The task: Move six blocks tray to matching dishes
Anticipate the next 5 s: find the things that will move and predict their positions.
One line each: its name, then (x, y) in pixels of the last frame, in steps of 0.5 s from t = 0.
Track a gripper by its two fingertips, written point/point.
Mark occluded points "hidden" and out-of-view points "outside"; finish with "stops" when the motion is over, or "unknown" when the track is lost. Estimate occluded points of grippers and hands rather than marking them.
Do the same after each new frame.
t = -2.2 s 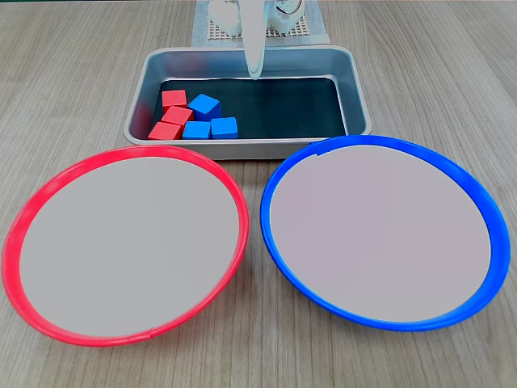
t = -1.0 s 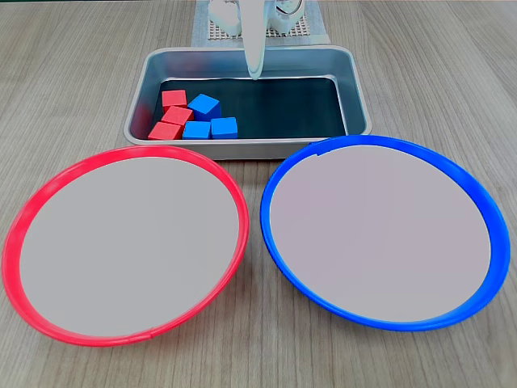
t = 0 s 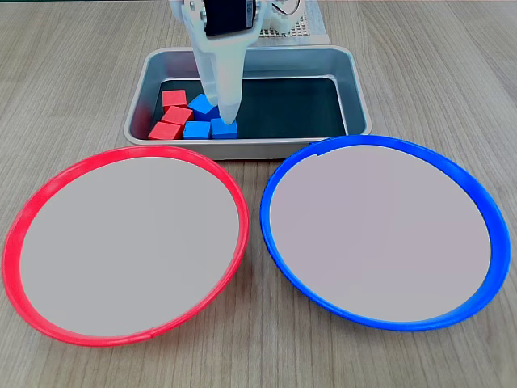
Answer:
blue block: (225, 130) (225, 130) (266, 129) (337, 179) (360, 238) (368, 242) (368, 242) (368, 242) (368, 242) (368, 242) (360, 246)
blue block: (205, 109) (204, 109) (203, 108) (203, 108) (203, 108) (203, 108) (203, 108) (203, 108) (206, 108) (288, 115) (388, 197)
red block: (174, 103) (174, 103) (173, 103) (173, 103) (173, 103) (172, 103) (169, 104) (166, 105) stops
white robot gripper: (214, 104)/(229, 123) (213, 118)/(227, 139) (249, 120)/(267, 137) (314, 143)/(352, 159) (258, 96)/(287, 107) (207, 62)/(229, 68) (196, 83)/(227, 92) (187, 100)/(223, 111) (188, 105)/(221, 116) (268, 112)/(302, 120) (322, 129)/(351, 135)

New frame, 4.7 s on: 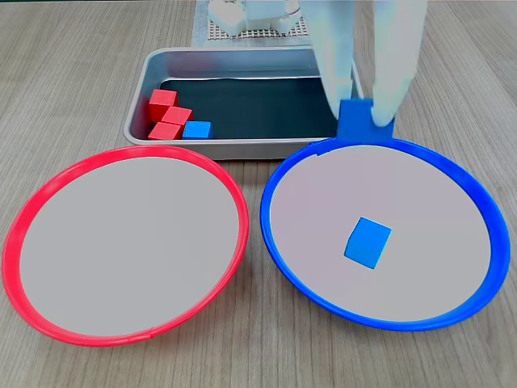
blue block: (368, 242) (355, 248) stops
blue block: (365, 123) (403, 247) stops
red block: (163, 104) (163, 104) (163, 104) (169, 104) (174, 102) (180, 97) (185, 88) (187, 84) (151, 204) (132, 268) (132, 268)
white robot gripper: (340, 118)/(380, 125) (310, 136)/(332, 142) (172, 55)/(174, 59) (165, 75)/(163, 87) (161, 90)/(157, 109) (169, 88)/(167, 106) (186, 83)/(189, 98) (196, 61)/(199, 74) (177, 91)/(180, 101) (172, 102)/(187, 112) (185, 105)/(218, 118)

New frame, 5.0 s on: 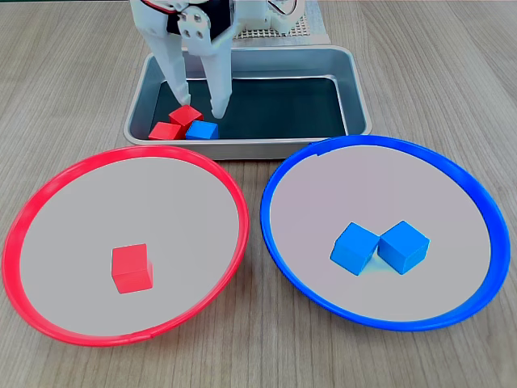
blue block: (202, 133) (196, 135) (196, 135) (196, 135) (196, 135) (196, 135) (196, 135) (196, 135) (198, 135) (245, 154) (321, 188)
red block: (186, 119) (180, 117) (221, 62) (176, 182) (160, 231) stops
white robot gripper: (185, 105)/(218, 118) (164, 116)/(194, 125) (200, 56)/(229, 71) (153, 131)/(156, 156) (173, 119)/(181, 137) (184, 105)/(215, 115) (170, 127)/(215, 133) (170, 139)/(218, 141) (177, 139)/(219, 141) (216, 142)/(257, 147) (274, 149)/(321, 160)

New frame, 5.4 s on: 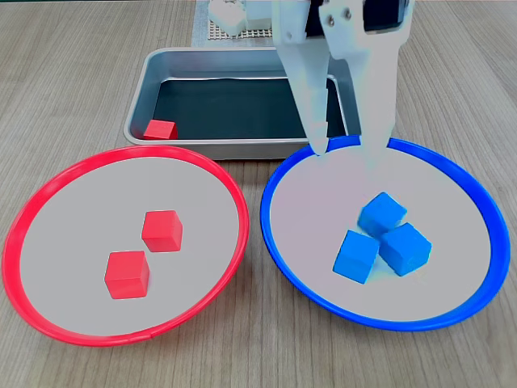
red block: (161, 133) (161, 133) (161, 133) (161, 135) (162, 136) (164, 137) (167, 134) (202, 87) (180, 157) (168, 246) (166, 264)
white robot gripper: (320, 154)/(372, 170) (200, 72)/(206, 78) (179, 100)/(188, 117) (166, 115)/(169, 139) (153, 116)/(149, 140) (153, 121)/(150, 146) (164, 125)/(167, 145) (195, 80)/(211, 99) (174, 146)/(185, 173) (147, 119)/(147, 130) (234, 72)/(235, 75)

